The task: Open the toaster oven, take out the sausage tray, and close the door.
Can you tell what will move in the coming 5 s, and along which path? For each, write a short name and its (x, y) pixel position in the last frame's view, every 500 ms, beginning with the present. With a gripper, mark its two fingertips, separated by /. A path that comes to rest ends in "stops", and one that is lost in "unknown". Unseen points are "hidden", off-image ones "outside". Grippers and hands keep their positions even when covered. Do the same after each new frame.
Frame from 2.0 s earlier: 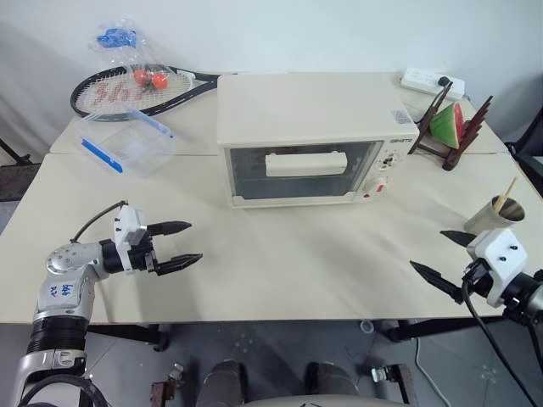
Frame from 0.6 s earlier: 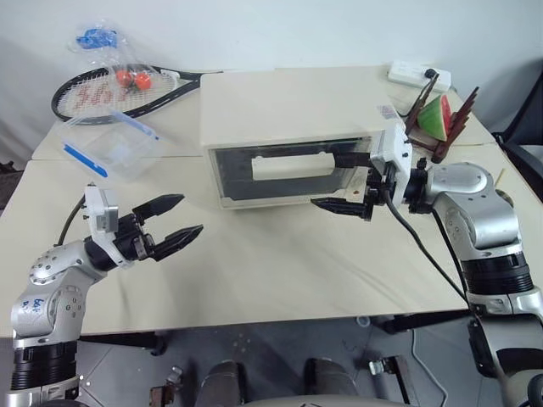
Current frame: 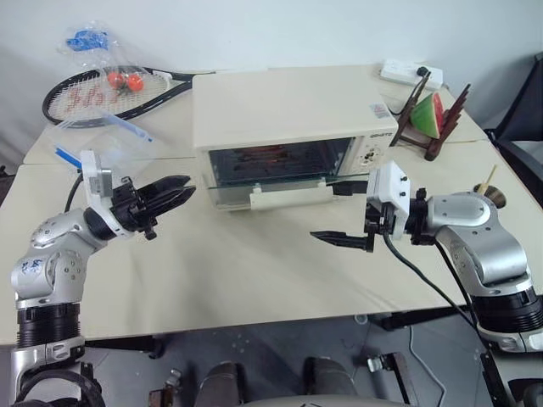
glass toaster oven door: (282, 192) (283, 202) (292, 216) (300, 229) (300, 237) (291, 237) stops
metal baking tray: (273, 157) (272, 157) (278, 157) (286, 156) (288, 156) (278, 155) (275, 155) (277, 161) (279, 166) (281, 171) (284, 182)
red sausage: (264, 148) (263, 148) (268, 148) (274, 148) (277, 148) (266, 146) (262, 146) (264, 148) (264, 153) (265, 157) (266, 168)
red sausage: hidden hidden hidden hidden hidden hidden hidden (300, 142) (301, 144) (303, 148) (305, 158)
left gripper: (190, 177)/(196, 187) (225, 188)/(222, 196) (236, 208)/(236, 212) (246, 224)/(246, 227) (255, 237)/(255, 241) (219, 222)/(220, 226) (195, 214)/(197, 218) (195, 213)/(202, 218) (193, 201)/(211, 217) (206, 209)/(220, 216) (215, 196)/(219, 198)
right gripper: (309, 188)/(310, 233) (309, 199)/(308, 244) (326, 234)/(325, 277) (361, 246)/(355, 286) (358, 202)/(346, 248) (314, 164)/(313, 191) (295, 154)/(298, 167) (298, 164)/(300, 170) (302, 174)/(302, 178) (304, 178)/(304, 182) (307, 192)/(307, 196)

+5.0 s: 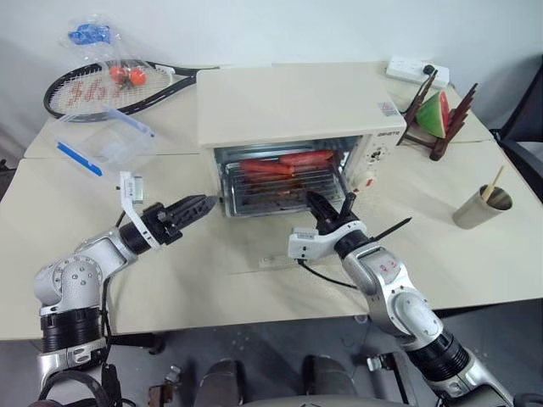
metal baking tray: (284, 182) (289, 202) (290, 213) (288, 220) (287, 221) (288, 223) (287, 226) (284, 232) (279, 237) (249, 254) (197, 265)
red sausage: (266, 168) (266, 192) (266, 219) (262, 226) (263, 226) (265, 229) (258, 220) (255, 225) (252, 230) (220, 248) (176, 267)
red sausage: (305, 158) (306, 170) (305, 178) (300, 179) (300, 180) (301, 184) (301, 186) (300, 191) (297, 203) (266, 219) (216, 225)
left gripper: (215, 196)/(219, 198) (215, 199)/(220, 203) (226, 213)/(227, 217) (238, 205)/(232, 216) (245, 206)/(238, 220) (243, 217)/(239, 225) (242, 223)/(240, 227) (238, 226)/(237, 230) (236, 229)/(234, 233) (204, 250)/(203, 255) (158, 271)/(159, 276)
right gripper: (307, 192)/(307, 196) (312, 206)/(312, 211) (314, 216)/(314, 221) (311, 219)/(311, 224) (312, 220)/(312, 225) (313, 222)/(313, 227) (311, 226)/(312, 230) (305, 229)/(305, 248) (315, 260)/(313, 304) (372, 226)/(363, 270) (373, 225)/(367, 265)

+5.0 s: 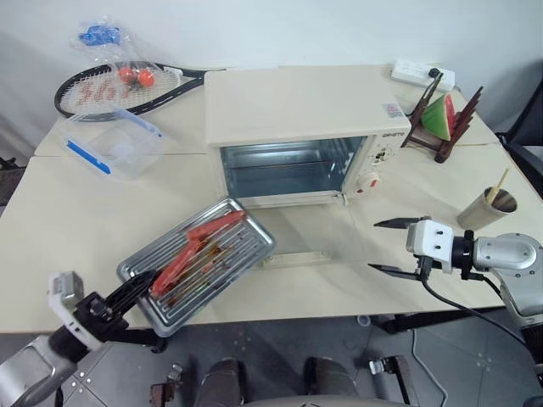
glass toaster oven door: (294, 237) (294, 237) (295, 237) (294, 229) (291, 198) (296, 171) (328, 170) (359, 168) (347, 166) (325, 164) (319, 164)
metal baking tray: (197, 265) (165, 268) (150, 265) (141, 268) (146, 270) (166, 274) (211, 276) (256, 278) (251, 281) (242, 284) (243, 281)
red sausage: (176, 267) (178, 282) (176, 276) (167, 277) (172, 279) (189, 283) (229, 286) (269, 289) (264, 289) stops
red sausage: (216, 225) (193, 239) (190, 245) (179, 246) (184, 249) (203, 254) (248, 263) (293, 272) (289, 267) (283, 263) (287, 260)
left gripper: (158, 271)/(159, 276) (127, 284)/(129, 288) (117, 287)/(120, 291) (112, 294)/(115, 298) (118, 295)/(120, 299) (136, 294)/(138, 297) (176, 282)/(177, 286) (217, 271)/(215, 275) (211, 274)/(210, 278) (201, 280)/(201, 285) (199, 276)/(199, 280)
right gripper: (373, 225)/(367, 265) (371, 234)/(367, 260) (359, 246)/(359, 250) (343, 235)/(344, 238) (342, 198)/(342, 203) (342, 170)/(343, 173) (352, 195)/(352, 198) (361, 220)/(361, 224) (362, 227)/(362, 230) (357, 225)/(357, 228) (354, 226)/(354, 229)

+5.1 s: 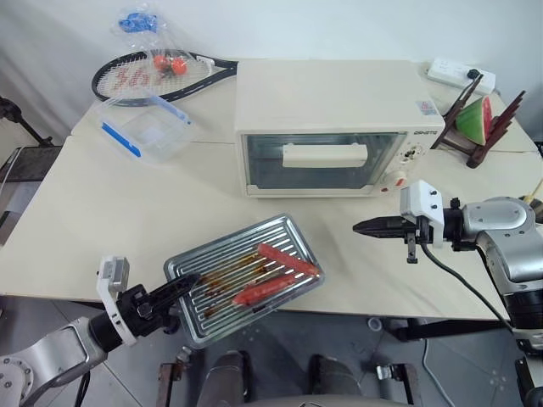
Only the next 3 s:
glass toaster oven door: (318, 164) (321, 164) (328, 166) (329, 168) (321, 166) (314, 165) (312, 165)
metal baking tray: (243, 280) (281, 258) (310, 255) (314, 256) (310, 257) (305, 256) (304, 255)
red sausage: (264, 289) (296, 283) (321, 280) (324, 278) (320, 278) (315, 277) (314, 277)
red sausage: (288, 259) (325, 260) (348, 268) (349, 269) (345, 268) (340, 266) (339, 265)
left gripper: (199, 275)/(199, 279) (238, 245)/(236, 249) (272, 238)/(269, 242) (281, 231)/(275, 241) (259, 226)/(253, 238) (212, 221)/(213, 236) (193, 215)/(200, 248)
right gripper: (353, 226)/(353, 230) (378, 233)/(378, 236) (408, 230)/(408, 233) (410, 231)/(410, 234) (405, 230)/(404, 238) (406, 230)/(401, 255) (417, 226)/(409, 264)

